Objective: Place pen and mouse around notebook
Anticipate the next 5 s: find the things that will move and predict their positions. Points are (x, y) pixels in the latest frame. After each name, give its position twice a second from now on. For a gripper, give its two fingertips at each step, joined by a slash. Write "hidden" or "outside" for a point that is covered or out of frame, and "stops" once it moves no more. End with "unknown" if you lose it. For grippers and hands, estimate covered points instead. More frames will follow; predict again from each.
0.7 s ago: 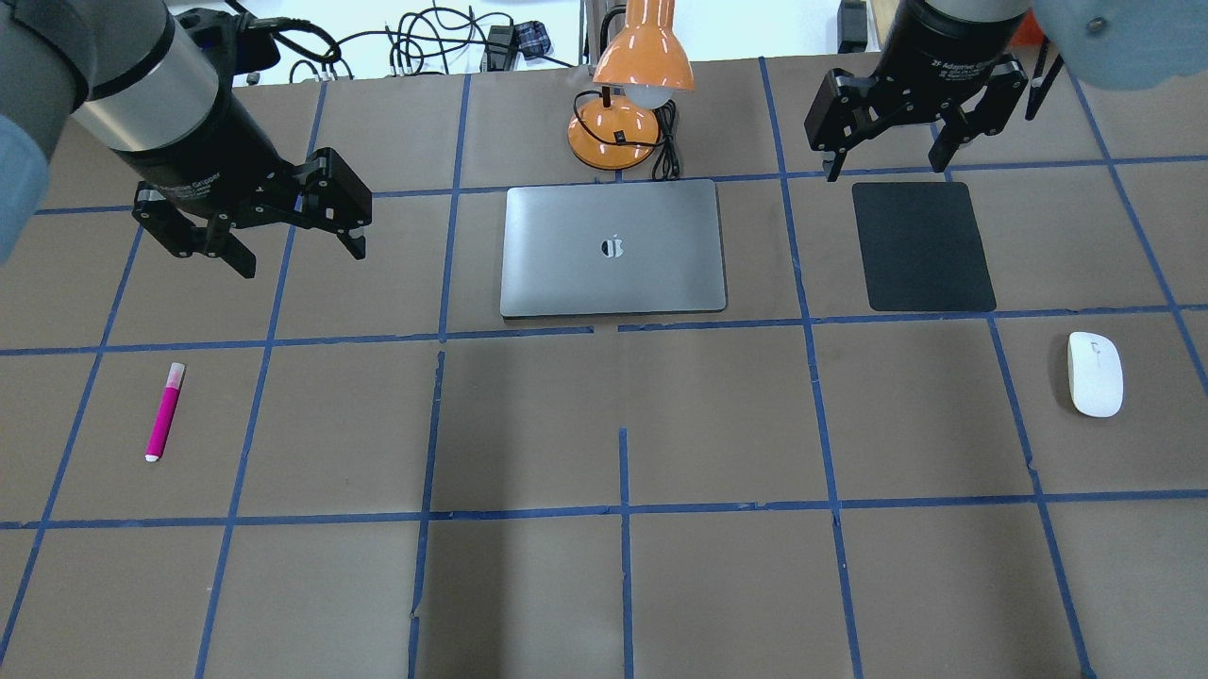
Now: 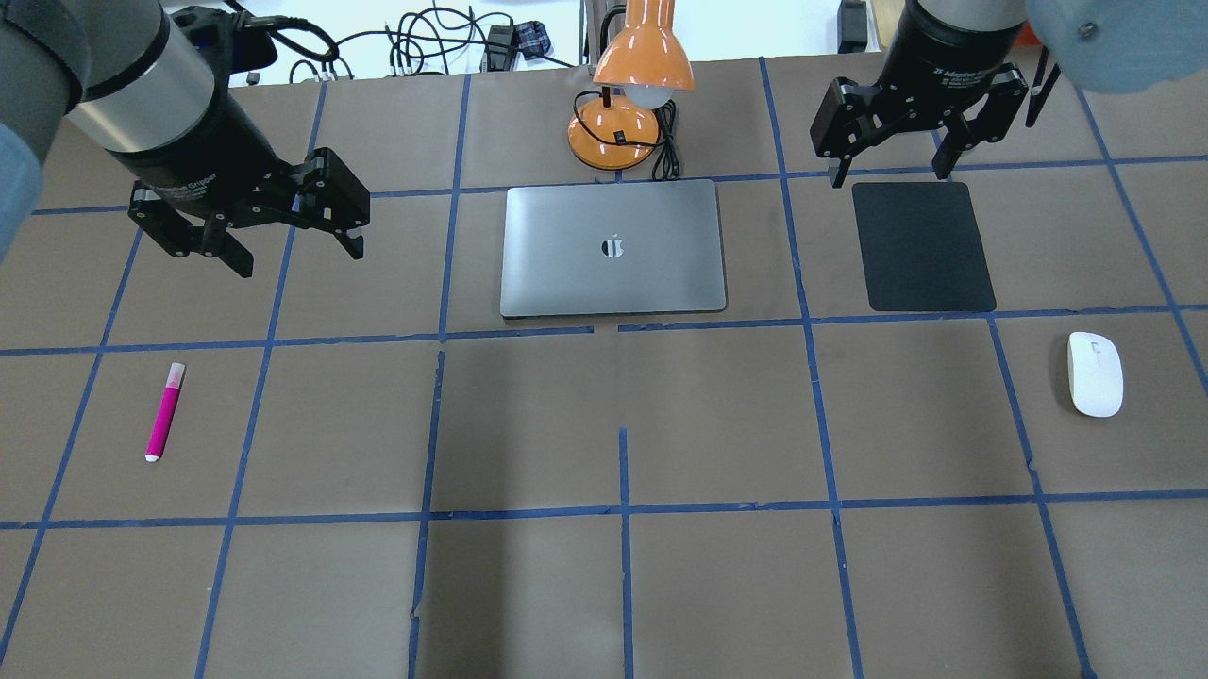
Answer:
pink pen: (164, 411) (164, 411) (164, 411) (164, 411) (164, 411) (166, 411) (164, 392) (252, 354) (416, 364) (536, 381) (593, 394)
white computer mouse: (1095, 373) (1095, 373) (1095, 373) (1095, 373) (1095, 374) (1097, 374) (1111, 349) (1033, 258) (946, 232) (920, 238) (916, 241)
robot's left gripper: (256, 269)/(356, 251) (139, 296)/(237, 297) (96, 362)/(167, 372) (127, 411)/(186, 418) (139, 418)/(190, 423) (164, 421)/(174, 422) (161, 404)/(173, 404) (249, 360)/(262, 355) (412, 364)/(421, 354) (546, 388)/(550, 376) (604, 399)/(606, 387)
robot's right gripper: (837, 182)/(933, 174) (971, 222)/(1059, 219) (1060, 308)/(1138, 313) (1074, 365)/(1148, 373) (1065, 381)/(1139, 392) (1063, 382)/(1124, 391) (1080, 360)/(1129, 366) (1011, 269)/(1058, 270) (910, 241)/(952, 240) (892, 252)/(935, 252) (887, 232)/(952, 230)

